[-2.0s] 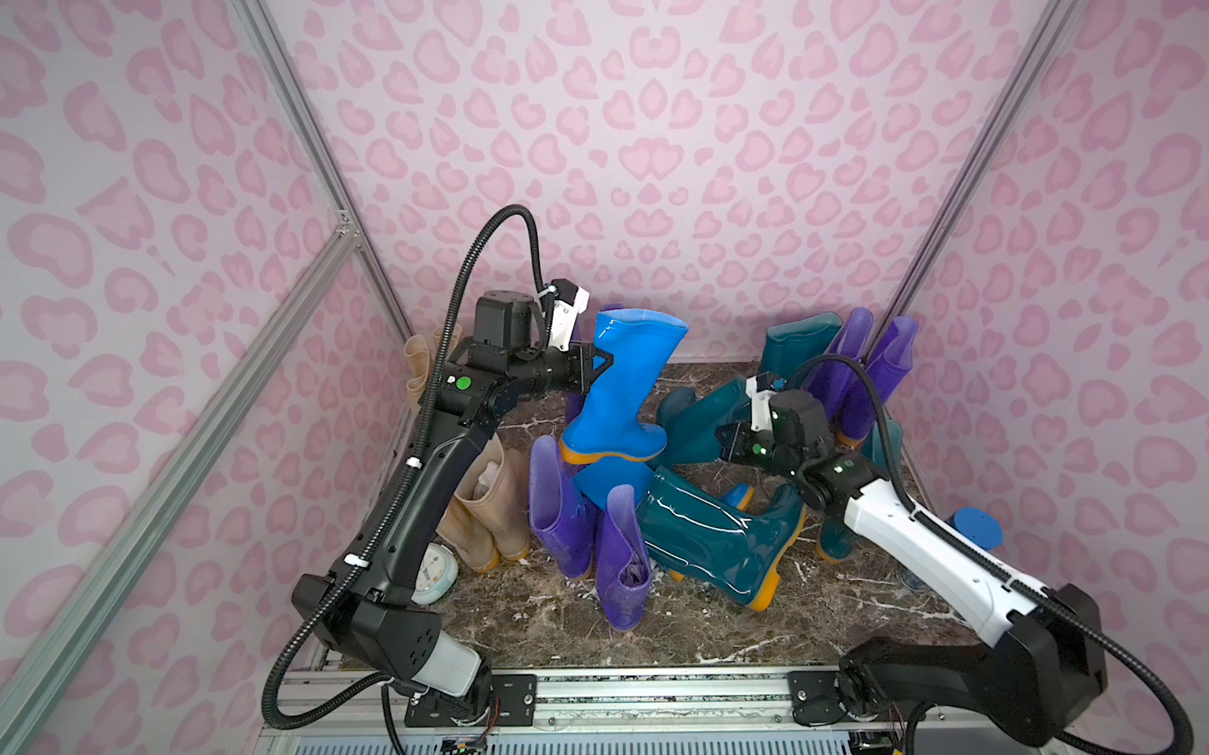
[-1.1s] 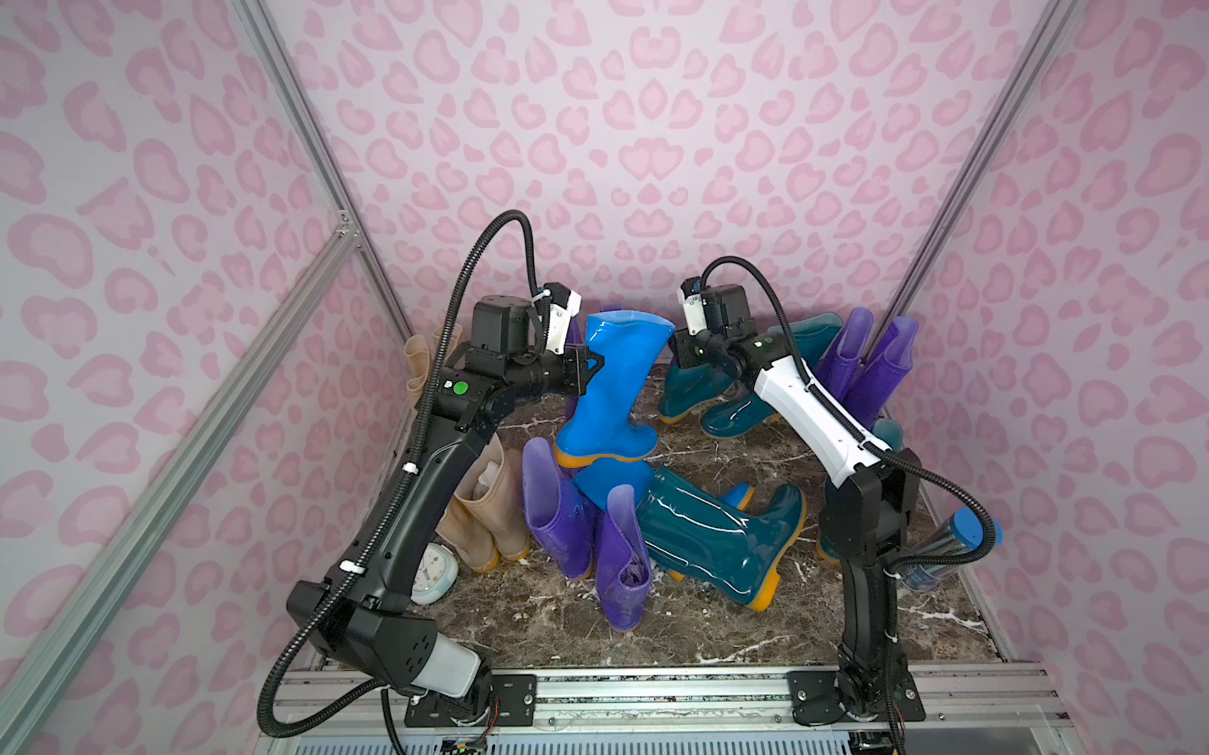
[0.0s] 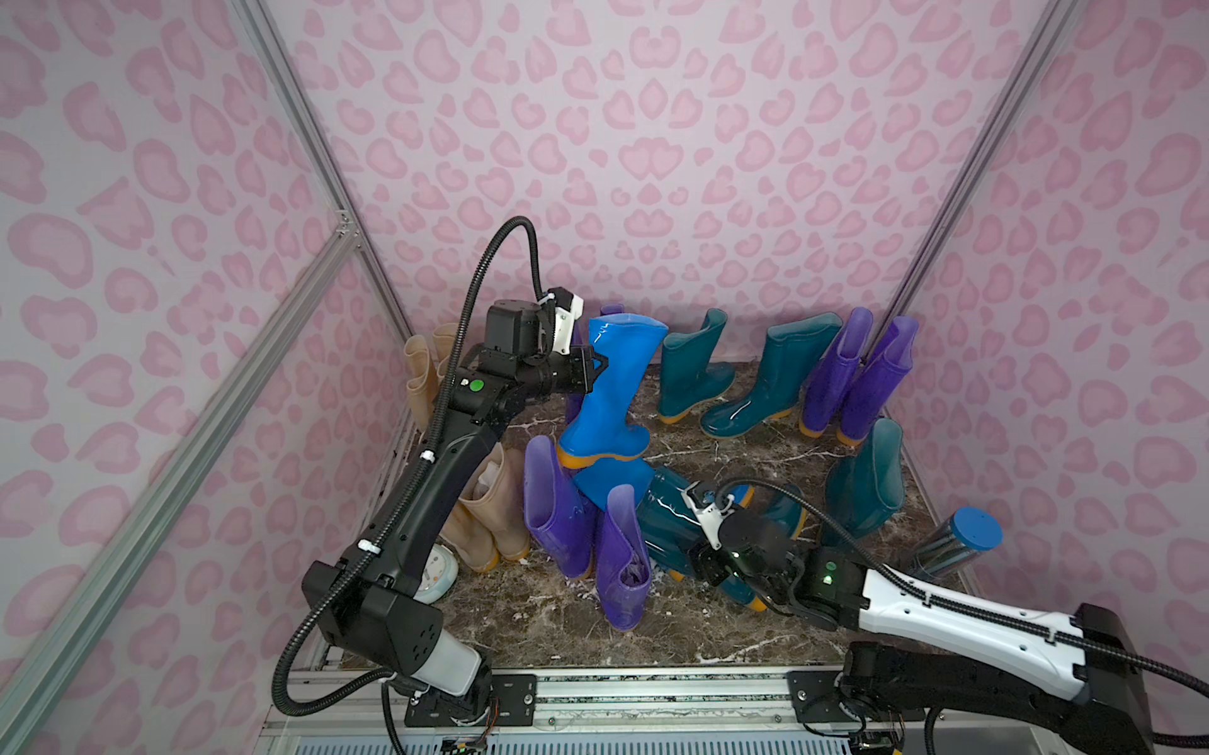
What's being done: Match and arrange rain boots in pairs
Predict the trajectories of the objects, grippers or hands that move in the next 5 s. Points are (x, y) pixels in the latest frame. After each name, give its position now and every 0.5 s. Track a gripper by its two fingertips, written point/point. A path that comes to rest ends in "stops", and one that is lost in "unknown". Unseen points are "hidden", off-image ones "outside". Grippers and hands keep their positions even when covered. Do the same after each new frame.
blue rain boot: (610, 394) (612, 394) (618, 394) (622, 396) (625, 396) (626, 398) (631, 401) (629, 396) (617, 380) (610, 370) (610, 372)
glossy teal boot, yellow sole: (722, 536) (723, 532) (737, 524) (769, 491) (798, 464) (805, 466) (807, 482) (810, 491) stops
robot's left gripper: (606, 361)/(607, 361) (606, 360)/(608, 360) (608, 361)/(610, 361) (613, 365)/(615, 365) (616, 366)/(618, 366) (617, 364)/(619, 364) (621, 373)/(623, 373) (621, 363)/(623, 363) (600, 339)/(603, 339) stops
robot's right gripper: (676, 538)/(706, 515) (647, 563)/(675, 536) (688, 516)/(690, 515) (766, 463)/(767, 463) (808, 424)/(810, 424) (828, 419)/(829, 419) (828, 477)/(851, 488) (820, 434)/(855, 447) (680, 459)/(691, 455) (633, 508)/(660, 491) (612, 514)/(643, 485)

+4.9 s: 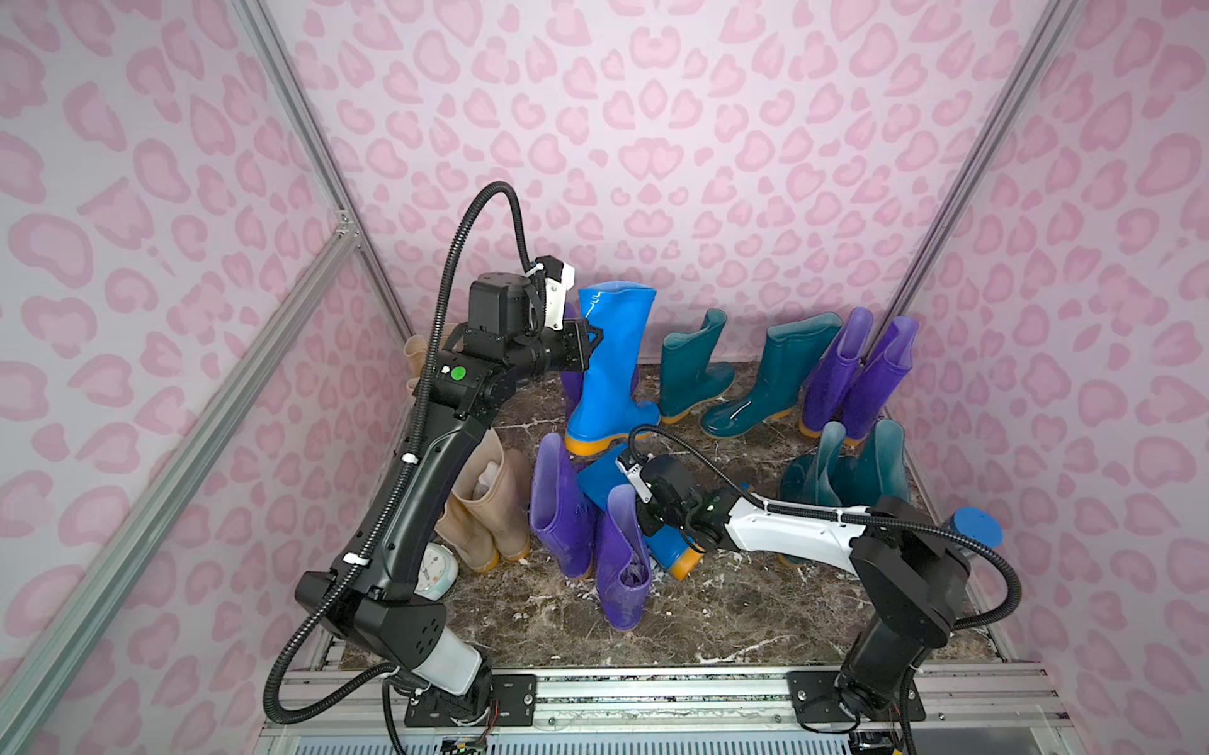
blue rain boot: (610, 372) (610, 373) (610, 373) (625, 379) (663, 391) (683, 427) (683, 465) (697, 481) (704, 491) (702, 498) (700, 508)
blue rain boot: (663, 510) (667, 510) (671, 510) (690, 510) (724, 514) (743, 516) (746, 522) (753, 527) (753, 530) (748, 537) (745, 544)
robot's left gripper: (600, 333)/(601, 333) (601, 334)/(603, 334) (601, 336)/(602, 336) (605, 333)/(607, 333) (655, 336)/(657, 336) (680, 388)/(682, 388) (693, 449)/(695, 450) (696, 500)/(719, 508) (694, 479)/(735, 496) (694, 488)/(726, 504) (706, 511)/(709, 513)
robot's right gripper: (617, 511)/(649, 484) (602, 508)/(631, 477) (606, 509)/(622, 491) (646, 470)/(647, 469) (705, 472)/(706, 472) (733, 483)/(735, 483) (742, 489)/(744, 489) (750, 492)/(751, 492) (743, 506)/(759, 506) (738, 513)/(765, 509) (761, 421)/(807, 428)

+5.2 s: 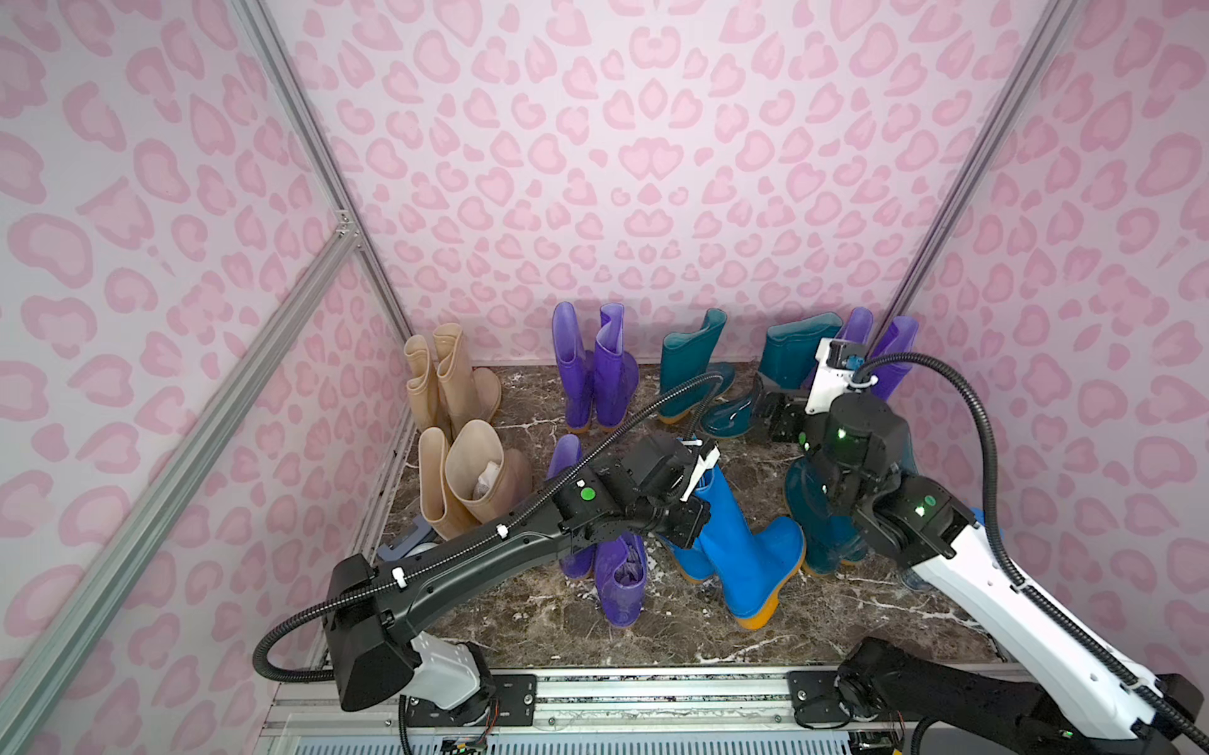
blue rain boot: (699, 515) (694, 519) (683, 517) (681, 519) (689, 512) (689, 509) (688, 515) (688, 513) (688, 502) (695, 494) (690, 488)
blue rain boot: (746, 549) (745, 558) (743, 555) (744, 556) (749, 516) (746, 496) (759, 504) (756, 502) (756, 500) (751, 486) (745, 475)
robot's left gripper: (706, 516)/(709, 518) (684, 522)/(713, 548) (655, 478)/(689, 509) (638, 470)/(670, 497) (644, 466)/(672, 491) (652, 457)/(681, 480) (666, 442)/(706, 454) (678, 449)/(714, 458) (711, 442)/(713, 443) (701, 434)/(703, 435) (694, 432)/(696, 433)
robot's right gripper: (759, 375)/(819, 380) (723, 448)/(747, 448) (701, 444)/(736, 445) (730, 464)/(731, 464) (744, 447)/(744, 447) (753, 438)/(753, 438) (752, 429)/(791, 427) (743, 450)/(775, 444) (754, 447)/(755, 446) (753, 430)/(754, 430) (734, 427)/(736, 426)

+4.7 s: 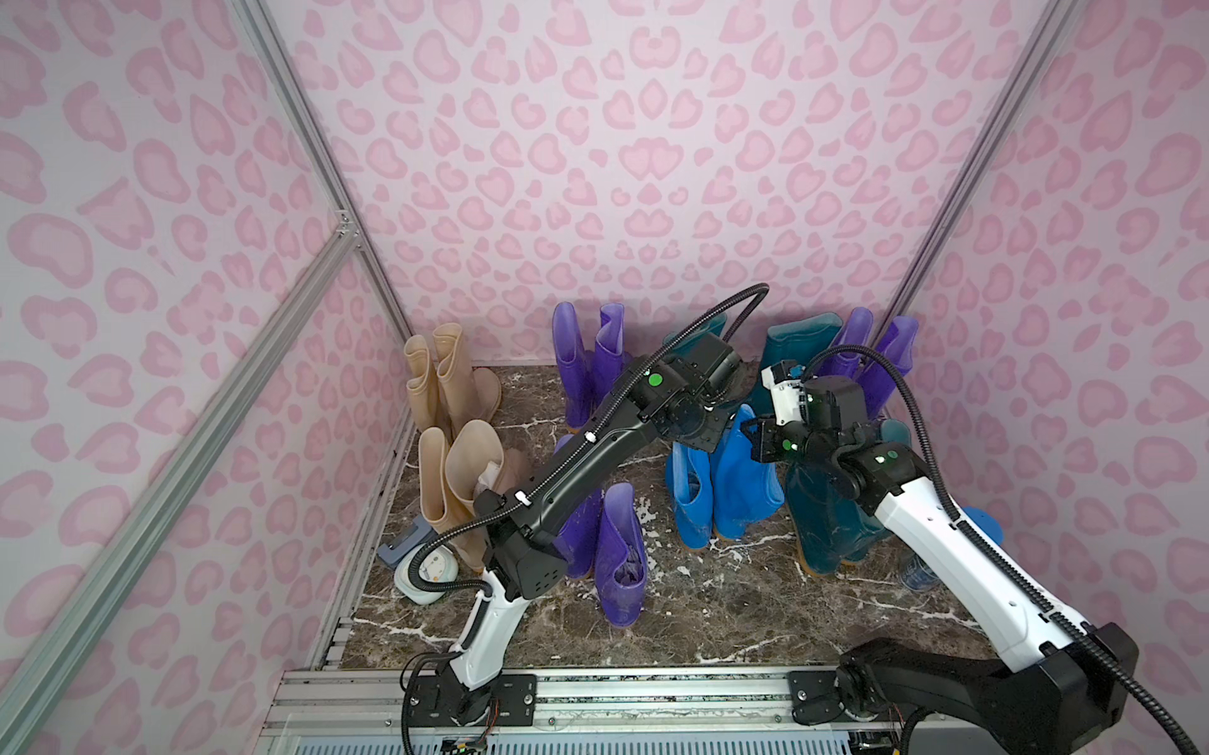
purple rain boot: (571, 508) (571, 508) (571, 508) (571, 508) (571, 509) (574, 494) (578, 476) stops
purple rain boot: (622, 557) (622, 557) (622, 557) (622, 557) (622, 554) (627, 525) (630, 489) stops
robot's left gripper: (698, 431)/(701, 432) (696, 433)/(698, 434) (656, 396)/(702, 415) (515, 443)/(576, 455) (549, 472)/(575, 476) (573, 441)/(575, 441) (582, 433)/(584, 434) (589, 441)/(596, 441) (579, 401)/(612, 404) (639, 369)/(670, 377) (664, 353)/(697, 365)
robot's right gripper: (741, 426)/(743, 426) (734, 426)/(736, 426) (729, 397)/(754, 394) (616, 480)/(657, 455) (600, 499)/(630, 483) (622, 448)/(624, 448) (619, 430)/(621, 430) (609, 429)/(621, 426) (706, 359)/(735, 356) (770, 322)/(813, 321) (766, 343)/(788, 340)

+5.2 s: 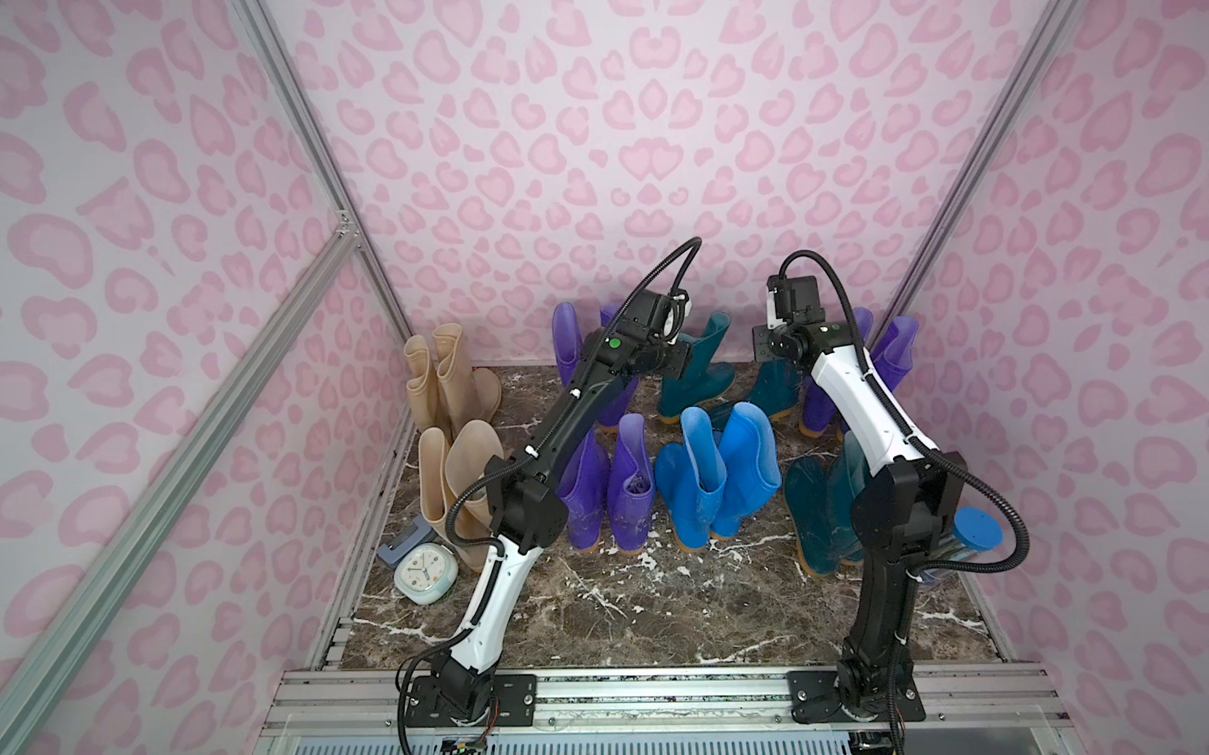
tall teal rain boot: (771, 381) (742, 376) (730, 377) (736, 373) (735, 372) (736, 372) (739, 378) (742, 385) stops
robot's left gripper: (671, 351)/(692, 358) (661, 352)/(664, 353) (656, 359)/(659, 359) (649, 357)/(652, 357) (652, 360)/(655, 360) (653, 360)/(656, 360) (655, 361)/(657, 361) (657, 362)/(660, 362) stops
robot's right gripper: (770, 339)/(772, 339) (748, 320)/(750, 320) (700, 304)/(723, 307) (786, 296)/(814, 299) (768, 299)/(787, 301) (775, 315)/(778, 316) (776, 324)/(777, 324) (785, 355)/(786, 355) (786, 357)/(804, 359) (768, 348)/(800, 334) (744, 363)/(770, 336)

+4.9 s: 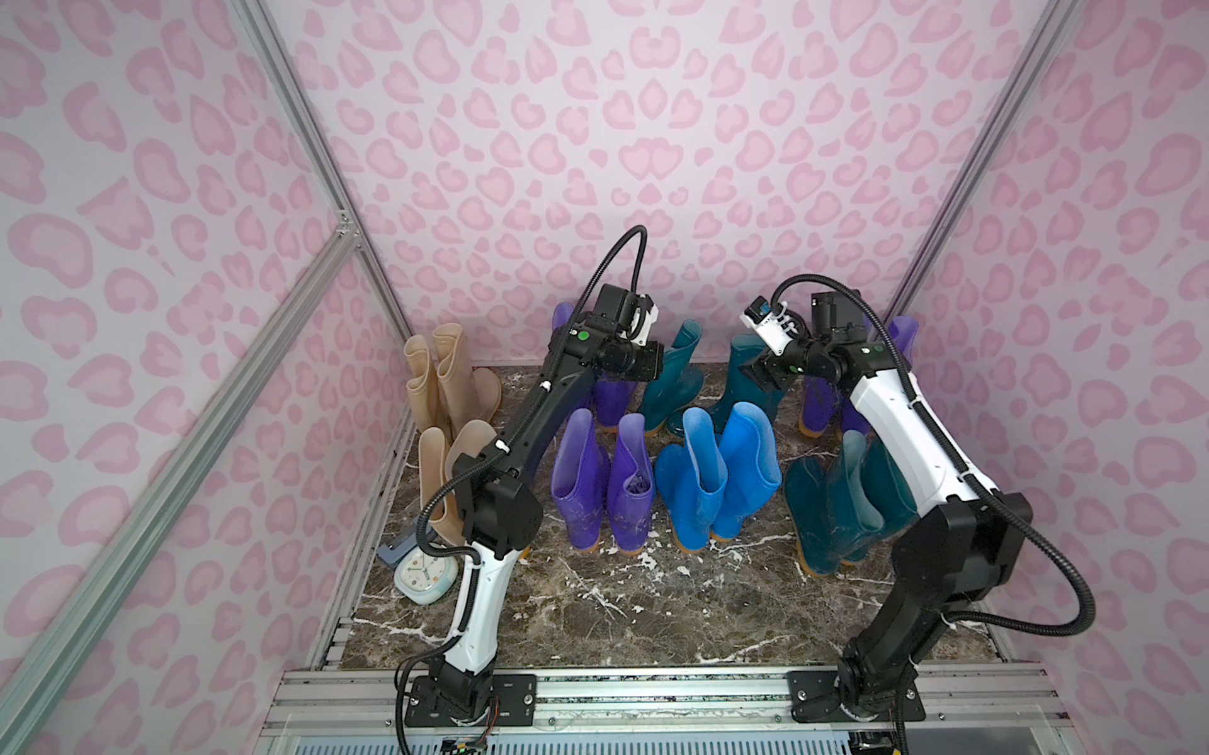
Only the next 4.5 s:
tall teal rain boot: (746, 385) (747, 383) (749, 376) (750, 364) (752, 361) (752, 353) (752, 355) (733, 362) (727, 366) (722, 370)
robot's left gripper: (661, 368)/(663, 368) (661, 369)/(663, 369) (664, 368)/(666, 368) (677, 356)/(679, 355) (679, 349)/(683, 347) (661, 341)/(684, 335) (669, 360)/(694, 356) (681, 372)/(682, 372) (684, 363)/(684, 363) (642, 320)/(658, 315)
robot's right gripper: (742, 367)/(769, 340) (745, 362)/(763, 342) (781, 321)/(782, 320) (744, 314)/(745, 314) (724, 311)/(742, 309) (765, 316)/(803, 311) (761, 338)/(790, 331) (732, 335)/(732, 335) (714, 333)/(714, 333) (712, 336)/(733, 332)

